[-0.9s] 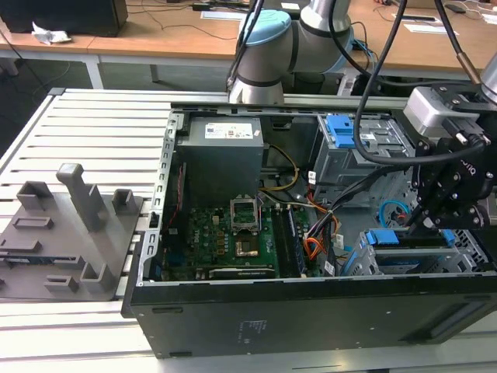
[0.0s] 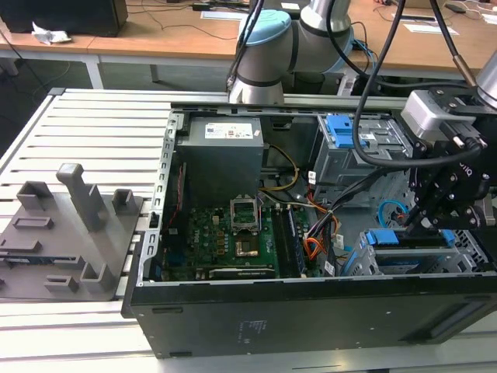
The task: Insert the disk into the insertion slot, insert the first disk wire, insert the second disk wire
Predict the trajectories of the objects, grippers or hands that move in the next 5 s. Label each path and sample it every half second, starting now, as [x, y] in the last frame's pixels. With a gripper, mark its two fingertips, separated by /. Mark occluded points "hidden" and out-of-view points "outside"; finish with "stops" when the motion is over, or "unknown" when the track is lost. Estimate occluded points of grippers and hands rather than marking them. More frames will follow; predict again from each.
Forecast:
gripper: [409, 226]/[411, 230] [409, 225]/[412, 229] [408, 225]/[411, 229] [408, 226]/[410, 230] [407, 228]/[409, 232] [407, 228]/[409, 232] [409, 223]/[413, 231] [419, 215]/[419, 215] [419, 214]/[420, 216] [415, 208]/[423, 222] [407, 212]/[414, 225]

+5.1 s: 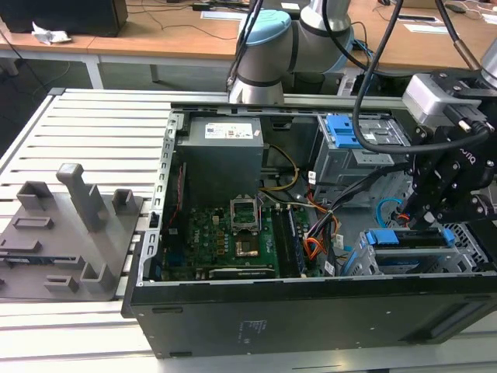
gripper: [406, 212]/[414, 225] [407, 214]/[413, 225] [409, 218]/[411, 222] [411, 224]/[413, 229] [411, 225]/[413, 229] [410, 226]/[412, 230] [409, 225]/[411, 229] [408, 226]/[411, 230] [407, 229]/[409, 233] [406, 229]/[409, 234] [410, 220]/[416, 229]

